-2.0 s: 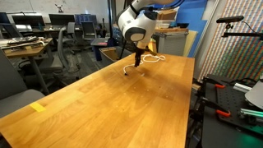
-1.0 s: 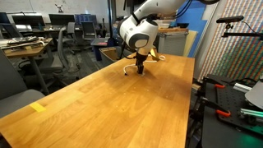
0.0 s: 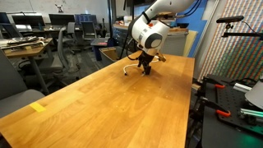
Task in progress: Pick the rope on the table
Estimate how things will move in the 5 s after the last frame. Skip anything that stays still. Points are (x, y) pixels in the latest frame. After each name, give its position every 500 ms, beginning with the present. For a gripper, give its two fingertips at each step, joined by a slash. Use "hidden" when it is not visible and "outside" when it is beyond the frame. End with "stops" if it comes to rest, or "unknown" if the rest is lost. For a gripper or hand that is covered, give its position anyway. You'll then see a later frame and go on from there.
gripper: (138, 67)/(142, 75) (136, 67)/(141, 76) (143, 60)/(146, 68) (149, 50)/(152, 59) (151, 54)/(154, 63) (163, 64)/(170, 72) (163, 64)/(169, 72) (164, 45)/(167, 53) (164, 42)/(166, 51) (152, 48)/(155, 56) (151, 50)/(153, 57)

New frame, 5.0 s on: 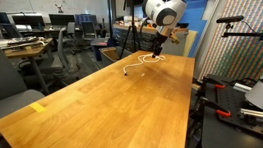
gripper: (151, 50)/(153, 57) (154, 40)/(153, 46) (158, 14)/(155, 20) (161, 9)/(155, 14) (166, 39)/(160, 42) (169, 44)/(162, 47) (174, 44)/(166, 48) (169, 50)/(159, 51) (155, 56)/(146, 57) (153, 58)/(142, 60) (154, 64)/(142, 65)

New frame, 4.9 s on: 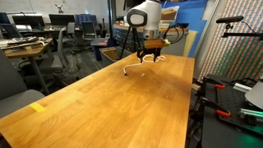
white rope: (146, 61) (146, 61) (146, 61) (146, 61) (147, 61) (144, 59) (138, 55) (132, 51) (129, 48) (129, 46) (130, 44)
gripper: (154, 62)/(142, 63) (150, 67)/(137, 66) (138, 63)/(127, 59) (134, 71)/(122, 70) (132, 74)/(126, 76) (129, 73)/(128, 73) (126, 64)/(125, 64) (100, 31)/(100, 31) outside outside outside

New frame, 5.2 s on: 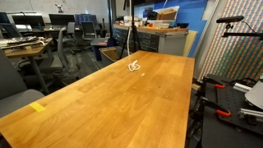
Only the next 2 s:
white rope: (131, 44) (116, 53) (117, 69) stops
gripper: outside outside (142, 11)/(132, 10) (146, 36)/(138, 37) (147, 42)/(140, 43)

